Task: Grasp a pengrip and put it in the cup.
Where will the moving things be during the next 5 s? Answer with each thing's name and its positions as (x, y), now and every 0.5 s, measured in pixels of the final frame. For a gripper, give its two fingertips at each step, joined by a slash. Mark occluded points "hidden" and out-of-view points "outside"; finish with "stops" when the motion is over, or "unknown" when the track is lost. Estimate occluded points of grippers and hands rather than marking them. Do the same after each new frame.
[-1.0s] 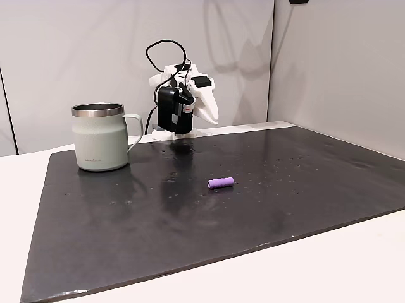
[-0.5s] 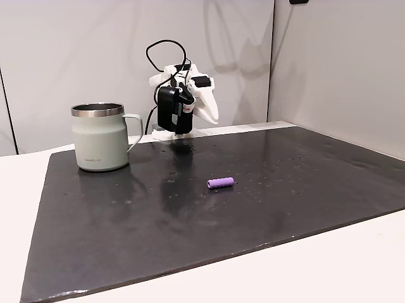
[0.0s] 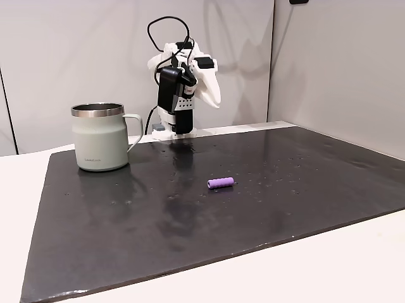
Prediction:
purple pen grip: (221, 183) (221, 183) (221, 183) (221, 183) (219, 181) (215, 178) (218, 131) (209, 73) (174, 77) (139, 81) (104, 85)
white robot gripper: (220, 104)/(218, 108) (222, 100)/(217, 107) (224, 97)/(215, 106) (225, 133)/(213, 136) (222, 163)/(212, 161) (216, 181)/(212, 177) (219, 133)/(214, 129) (209, 74)/(204, 72) (170, 74)/(171, 74) (132, 75)/(138, 77) (94, 75)/(105, 80)

